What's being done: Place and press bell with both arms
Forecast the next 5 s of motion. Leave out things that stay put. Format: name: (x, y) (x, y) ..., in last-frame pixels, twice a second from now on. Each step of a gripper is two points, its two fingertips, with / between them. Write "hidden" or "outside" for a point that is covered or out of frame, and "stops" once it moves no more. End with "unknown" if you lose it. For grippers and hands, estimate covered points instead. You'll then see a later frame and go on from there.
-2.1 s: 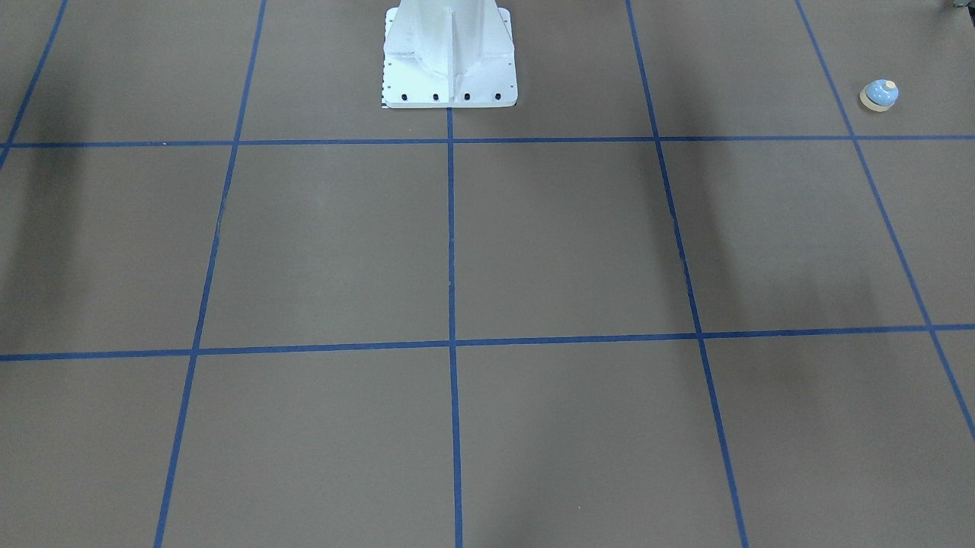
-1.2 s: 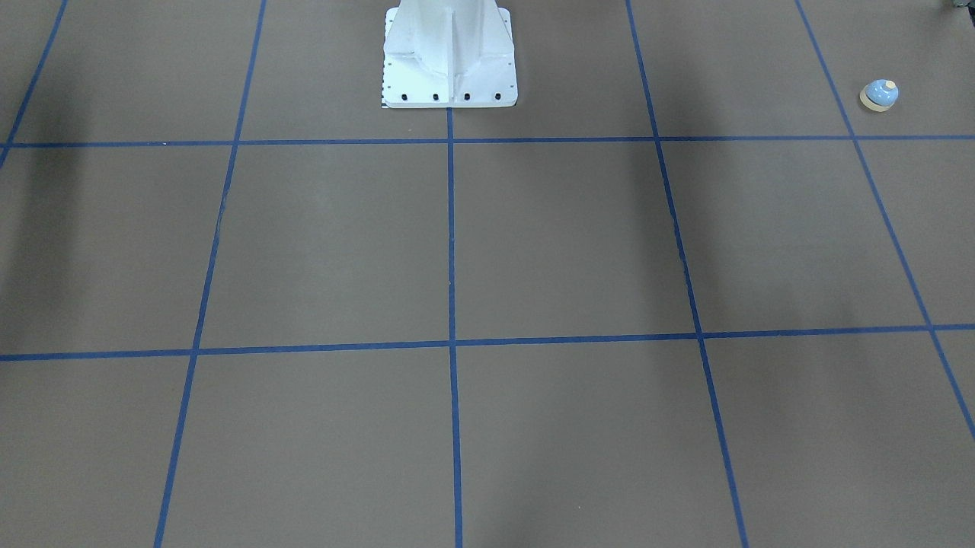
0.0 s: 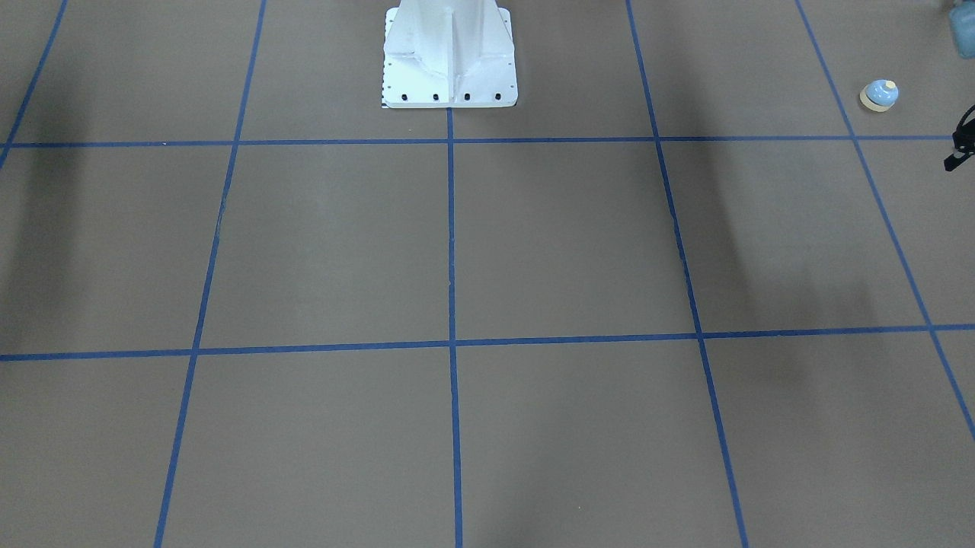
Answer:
small blue bell: (879, 96) (879, 96) (879, 96) (879, 96) (879, 96) (879, 96) (879, 96) (879, 96) (879, 96) (876, 95) (849, 116)
robot's left gripper: outside/(951, 168) (950, 147)/(902, 134) (933, 112)/(888, 102) (919, 103)/(876, 95) (907, 98)/(866, 89) (900, 95)/(860, 88) (899, 97)/(858, 90) (896, 102)/(856, 94) (889, 101)/(858, 95) (886, 100)/(857, 93) (872, 99)/(843, 92)

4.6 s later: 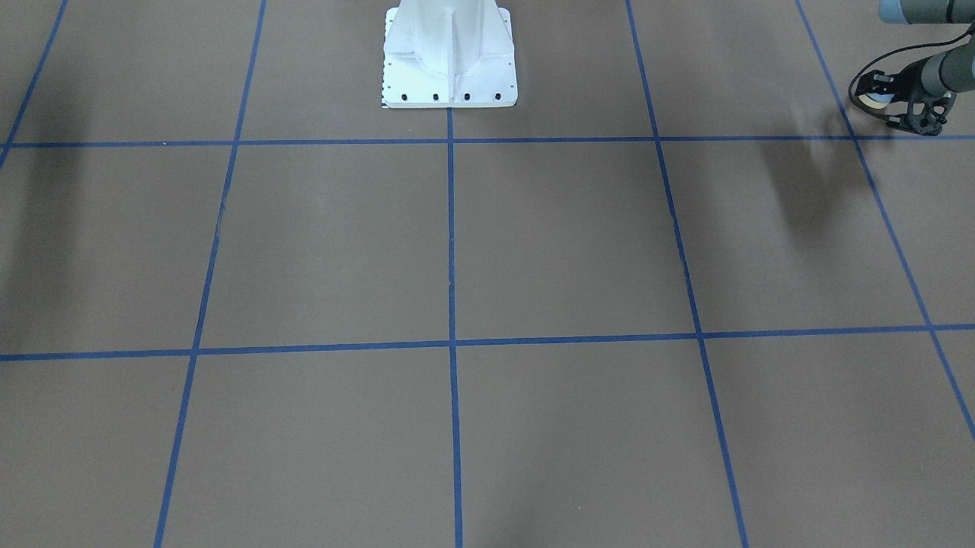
small blue bell: (876, 94) (845, 119) (815, 143) (794, 160) hidden hidden hidden hidden hidden hidden (454, 307)
robot's left gripper: (886, 99)/(857, 92) (870, 101)/(840, 93) (836, 133)/(805, 126) (787, 178)/(752, 171) (681, 223)/(640, 222) (547, 284)/(506, 288) (487, 288)/(447, 293) (476, 293)/(438, 298) (483, 295)/(430, 301) (491, 303)/(433, 309) (585, 311)/(520, 314)

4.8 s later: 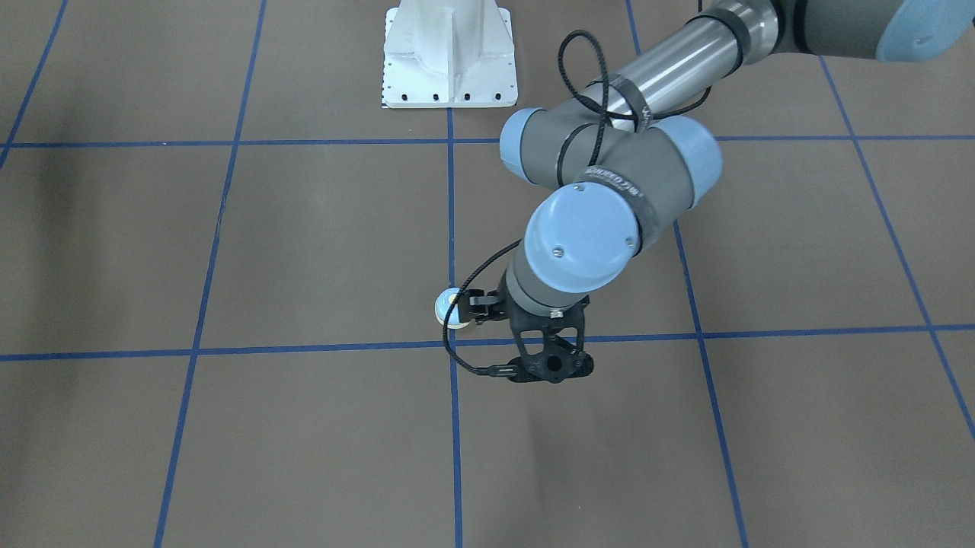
robot's left gripper: (541, 313)/(478, 318) (689, 296)/(624, 291) (876, 269)/(810, 256) outside/(951, 196) outside outside stops
robot's right gripper: outside (67, 241)/outside (239, 256)/(170, 282) (371, 264)/(303, 284) (482, 267)/(417, 281) (497, 281)/(468, 286) (466, 300)/(466, 300) (457, 311)/(457, 311) stops

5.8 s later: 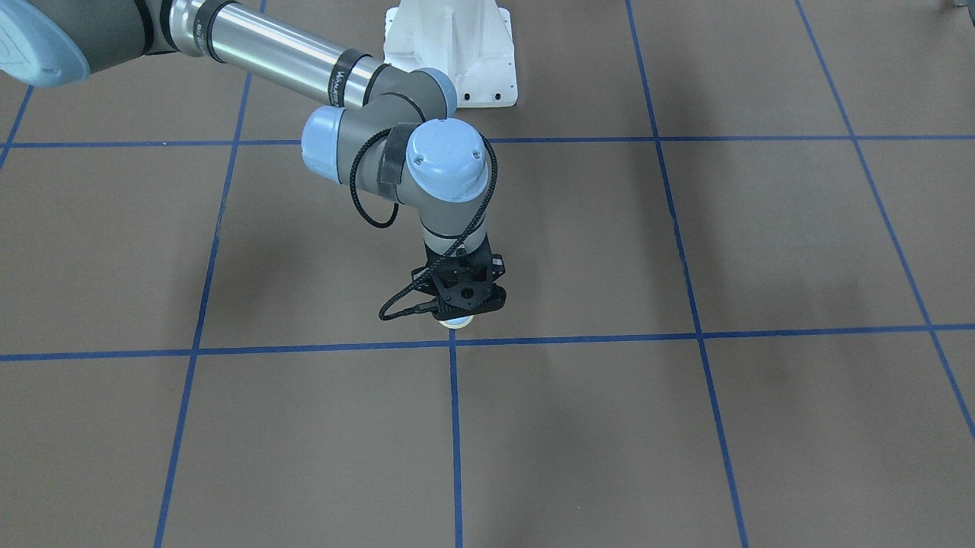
robot's right gripper: (467, 310)/(467, 310) (436, 316)/(404, 320) (240, 319)/(162, 335) outside outside outside stops

